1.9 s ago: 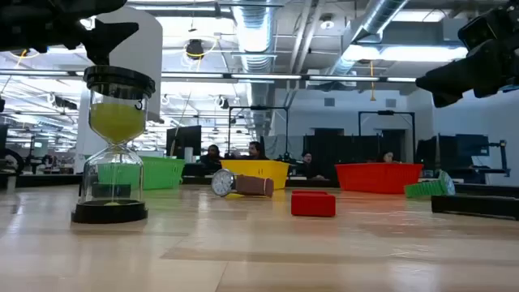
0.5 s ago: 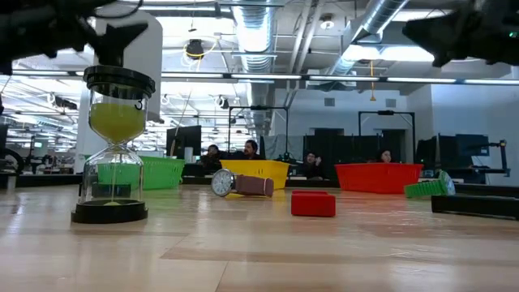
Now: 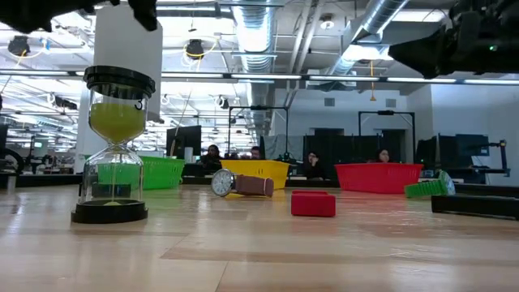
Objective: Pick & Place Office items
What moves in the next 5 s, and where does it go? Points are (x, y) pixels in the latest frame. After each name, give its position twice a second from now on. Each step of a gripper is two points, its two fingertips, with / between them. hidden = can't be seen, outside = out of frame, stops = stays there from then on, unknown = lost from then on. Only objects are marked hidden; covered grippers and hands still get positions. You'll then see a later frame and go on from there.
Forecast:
black wristwatch: (105, 191) (105, 191) (105, 191) (105, 191) (105, 191) (112, 165) (159, 114) (148, 140) (136, 165) hidden hidden
robot's left gripper: outside (183, 60)/(180, 46) (142, 144)/(139, 141) (111, 184)/(108, 190) (96, 197)/(92, 202) (114, 169)/(112, 167) (157, 120)/(159, 119) (142, 162)/(144, 165) (136, 174)/(138, 179) (153, 139)/(160, 141) (183, 101)/(188, 96)
robot's right gripper: (388, 50)/(387, 54) (385, 57)/(384, 61) (385, 61)/(383, 65) (385, 61)/(383, 65) (385, 59)/(383, 63) (385, 60)/(383, 64) (385, 57)/(383, 61) (385, 56)/(384, 60) (385, 57)/(384, 61) (385, 57)/(384, 61) (381, 62)/(379, 67)

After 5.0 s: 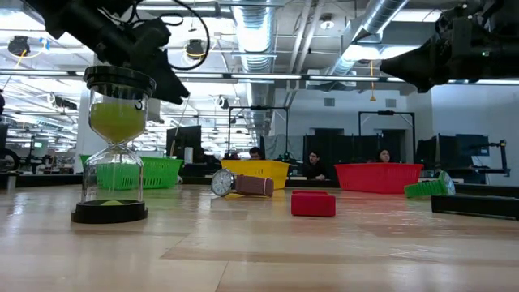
brown strap wristwatch: (242, 184) (242, 184) (242, 184) (242, 184) (242, 184) (241, 184) (241, 184) (243, 184) (255, 180) (274, 121) (265, 135)
robot's left gripper: (183, 101)/(188, 96) (192, 87)/(195, 79) (202, 67)/(205, 59) stops
robot's right gripper: (381, 62)/(379, 67) (364, 53)/(362, 59) (304, 85)/(304, 88) (256, 137)/(257, 138) (247, 167)/(247, 166) (251, 169)/(250, 169) (254, 184)/(253, 182) (250, 198)/(248, 195) (251, 195)/(251, 195) (273, 117)/(273, 117) (261, 150)/(261, 150)

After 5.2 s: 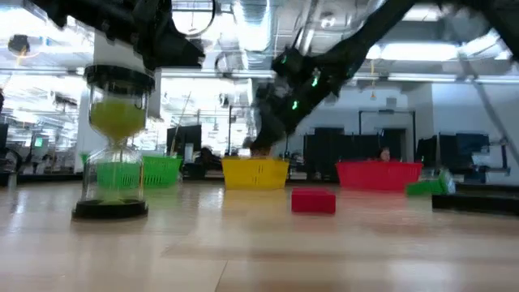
robot's right gripper: (251, 153)/(251, 153) (259, 158)/(260, 158) (259, 160)/(263, 159) (261, 144)/(267, 144) (296, 98)/(300, 103) (350, 53)/(346, 67) (408, 67)/(400, 88) (427, 121)/(424, 137) (427, 131)/(423, 145) (412, 122)/(403, 138) (475, 99)/(456, 114)

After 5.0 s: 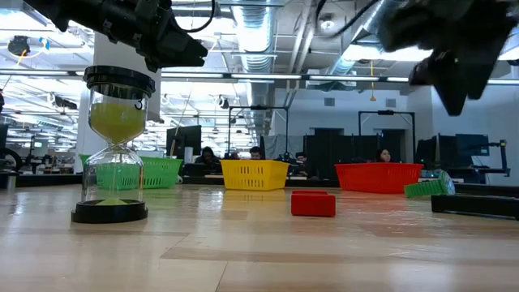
robot's left gripper: (204, 62)/(207, 54) (204, 62)/(207, 54) (204, 62)/(207, 53) (205, 60)/(208, 51) (207, 54)/(210, 44) (207, 53)/(210, 43) (208, 52)/(211, 42) stops
robot's right gripper: (475, 99)/(456, 114) (472, 8)/(448, 28) (493, 45)/(469, 62) (490, 63)/(468, 78) (447, 90)/(432, 101) (479, 66)/(444, 89) outside outside outside outside outside

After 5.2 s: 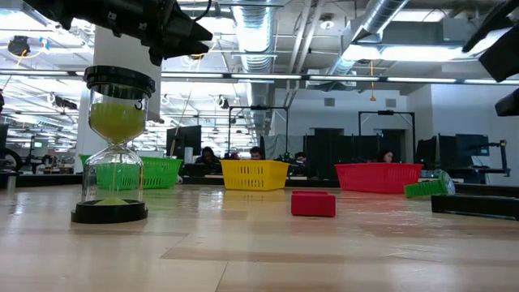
robot's right gripper: outside outside outside outside outside outside outside outside outside outside/(511, 141) (460, 122)/(438, 123)

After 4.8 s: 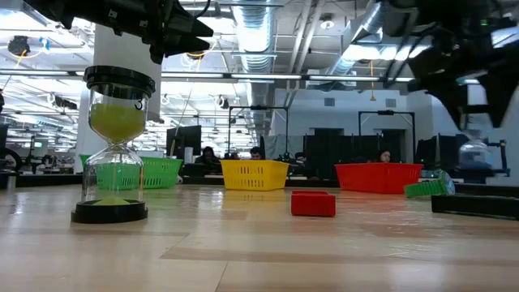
hourglass with blue sand: (475, 141) (408, 125) (382, 147) (379, 161) (383, 163) (382, 161) (380, 163) (377, 165) stops
robot's right gripper: (494, 128)/(464, 130) (417, 117)/(403, 116) (386, 142)/(378, 139) (383, 152)/(376, 152) (386, 158)/(380, 158) (385, 150)/(379, 150) (375, 150)/(371, 149) (374, 150)/(371, 149) (384, 151)/(380, 149) (378, 119)/(380, 122) (374, 76)/(361, 94)

